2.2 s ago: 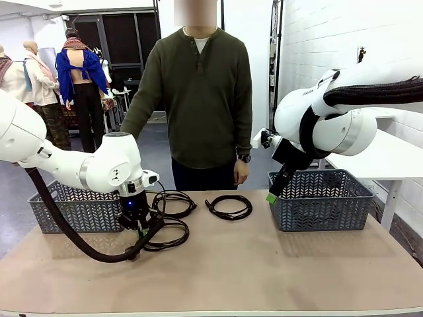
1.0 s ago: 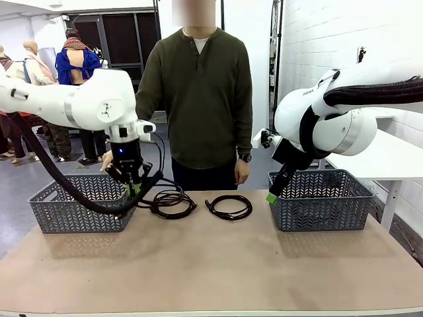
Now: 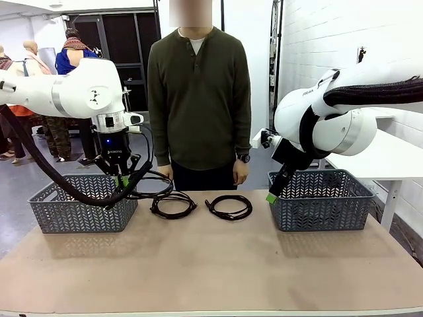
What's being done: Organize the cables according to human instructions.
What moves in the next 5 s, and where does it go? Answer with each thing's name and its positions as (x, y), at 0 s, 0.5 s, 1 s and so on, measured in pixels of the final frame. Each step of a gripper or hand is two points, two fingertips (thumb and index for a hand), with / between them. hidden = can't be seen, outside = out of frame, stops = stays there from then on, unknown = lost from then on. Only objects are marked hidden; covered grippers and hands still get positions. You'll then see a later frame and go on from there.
coiled black cable: (142, 187) (131, 180) (121, 172) (110, 165) (103, 170) (97, 175) (92, 181) (93, 186) (92, 200) (91, 208) (91, 208)
robot's left gripper: (126, 185)/(121, 185) (125, 185)/(120, 185) (110, 170)/(106, 170) (96, 163)/(91, 163) (81, 164)/(77, 164) (80, 171)/(76, 171) (79, 180)/(75, 180) (81, 184)/(77, 184) (82, 187)/(77, 187) (87, 183)/(72, 183) (89, 173)/(65, 174)

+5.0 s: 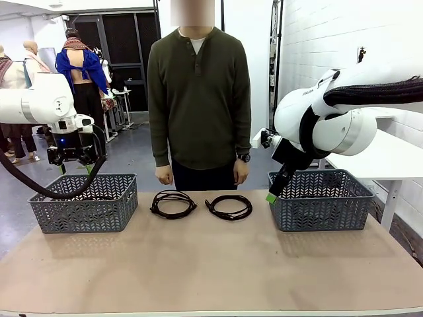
hand on the right: (235, 181)/(237, 185) (235, 181)/(237, 185) (235, 181)/(237, 185) (235, 181)/(237, 185) (235, 181)/(236, 185) (236, 179)/(238, 183) (239, 177)/(241, 181) (237, 179)/(239, 183) (239, 179)/(241, 184) (276, 166)/(286, 172) (293, 164)/(307, 168)
robot's left gripper: (89, 173)/(65, 174) (90, 173)/(65, 174) (90, 173)/(66, 174) (91, 168)/(66, 169) (90, 169)/(66, 170) (95, 185)/(79, 181) (92, 206)/(83, 195) (96, 206)/(88, 194) stops

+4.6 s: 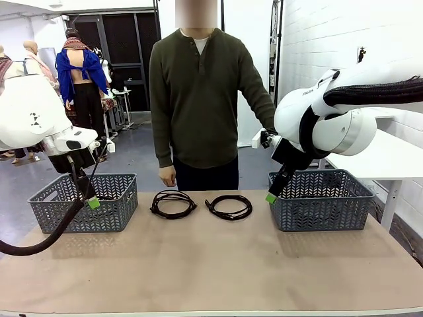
hand on the left: (174, 182)/(171, 186) (179, 180)/(176, 185) (185, 181)/(182, 185) (182, 182)/(179, 187) (173, 182)/(171, 187) (168, 182)/(168, 187) stops
hand on the right: (286, 162)/(296, 168) (295, 164)/(309, 168) (299, 164)/(315, 168) (297, 164)/(313, 168) (291, 166)/(304, 170) stops
robot's right gripper: (279, 185)/(269, 200) (279, 185)/(269, 200) (279, 185)/(269, 200) (279, 185)/(269, 200) (274, 180)/(263, 195) (251, 172)/(239, 184) (240, 175)/(227, 187) (239, 177)/(225, 188) (238, 178)/(225, 189) (230, 191)/(216, 201) (225, 197)/(212, 208)

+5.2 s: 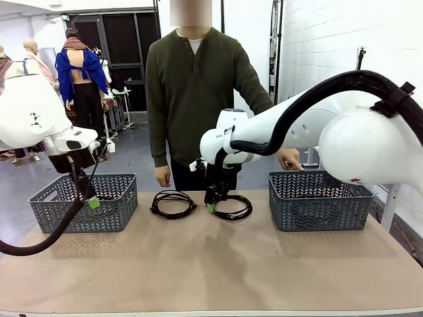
coiled black cable: (229, 207) (229, 207) (229, 207) (229, 207) (229, 207) (228, 207) (223, 203) (226, 193) (241, 183) (256, 173) (263, 166)
hand on the right: (288, 166)/(304, 170) (288, 166)/(304, 170) (289, 166)/(305, 170) (289, 166)/(305, 170) (290, 166)/(305, 170) (290, 166)/(305, 170) (290, 166)/(305, 170) (286, 167)/(299, 171) (267, 172)/(275, 176) (247, 177)/(252, 181) (236, 180)/(237, 184)
robot's right gripper: (223, 200)/(211, 210) (223, 203)/(211, 212) (223, 207)/(211, 217) (222, 207)/(210, 217) (223, 209)/(212, 219) (219, 212)/(214, 216) (217, 213)/(215, 215) (217, 197)/(215, 199) (231, 179)/(229, 180) (258, 171)/(258, 173) (266, 175)/(266, 177)

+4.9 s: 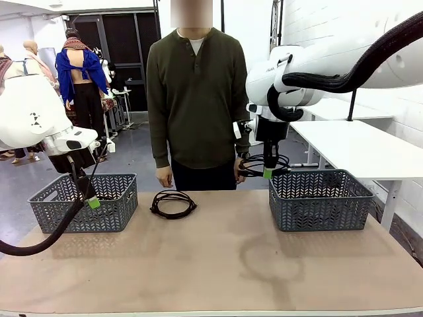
coiled black cable: (264, 166) (265, 164) (285, 162) (307, 169) (313, 176) (311, 178) (310, 203) stops
robot's right gripper: (267, 176)/(267, 177) (265, 175)/(265, 176) (289, 170)/(289, 172) (312, 178)/(313, 180) (317, 187)/(319, 189) (315, 189)/(316, 191) (314, 185)/(317, 191) (313, 177)/(319, 190) (313, 177)/(320, 190) (313, 176)/(319, 189) (308, 165)/(306, 177)

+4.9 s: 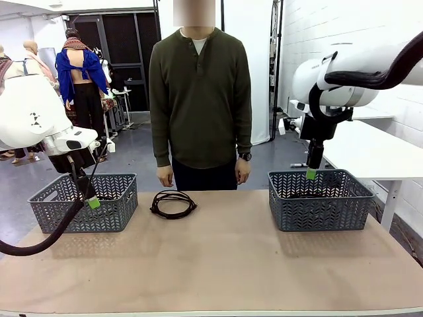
hand on the left: (172, 182)/(170, 188) (172, 182)/(170, 188) (171, 182)/(169, 187) (171, 182)/(170, 187) (147, 175)/(143, 178) (117, 168)/(107, 172) (113, 167)/(102, 174) stops
hand on the right: (237, 180)/(239, 185) (237, 180)/(239, 185) (236, 180)/(237, 185) (236, 180)/(238, 185) (236, 181)/(238, 185) (240, 181)/(240, 186) (254, 180)/(255, 185) (254, 181)/(254, 186) (254, 181)/(254, 185) (242, 180)/(242, 184) (239, 179)/(239, 184)
robot's left gripper: (96, 207)/(87, 194) (96, 207)/(87, 194) (96, 207)/(87, 194) (96, 207)/(87, 194) (96, 207)/(87, 194) (96, 207)/(87, 194) (96, 207)/(87, 194) (96, 207)/(87, 194) (96, 207)/(87, 194) (112, 206)/(110, 190) (139, 200)/(142, 184)
robot's right gripper: (310, 166)/(310, 178) (292, 160)/(283, 173) (277, 165)/(267, 179) (276, 171)/(266, 186) stops

